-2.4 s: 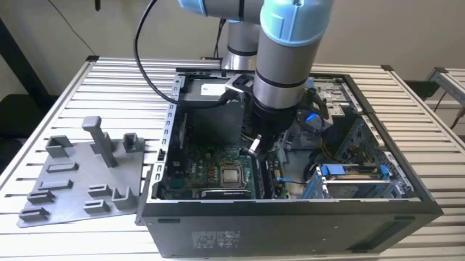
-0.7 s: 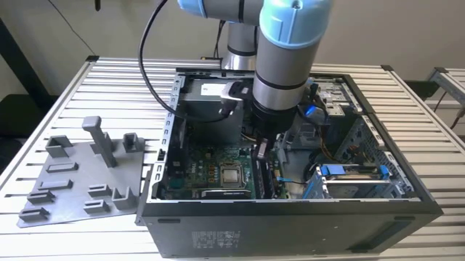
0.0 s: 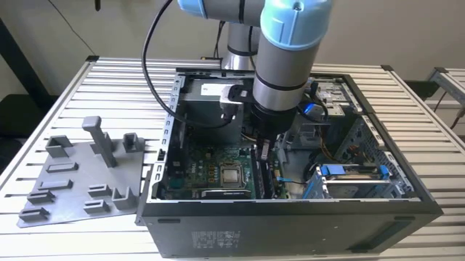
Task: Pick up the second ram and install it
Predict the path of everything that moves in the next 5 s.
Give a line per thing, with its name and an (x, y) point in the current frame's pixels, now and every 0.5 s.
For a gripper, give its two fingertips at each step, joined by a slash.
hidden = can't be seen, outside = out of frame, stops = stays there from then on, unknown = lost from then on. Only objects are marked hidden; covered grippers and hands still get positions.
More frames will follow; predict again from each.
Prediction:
gripper: (269, 146)/(269, 147) (268, 146)/(268, 147) (268, 147)/(268, 147) (268, 148)/(268, 148) (269, 149)/(269, 149) (269, 151)/(269, 151) (270, 153)/(270, 153) (270, 153)/(270, 153) stops

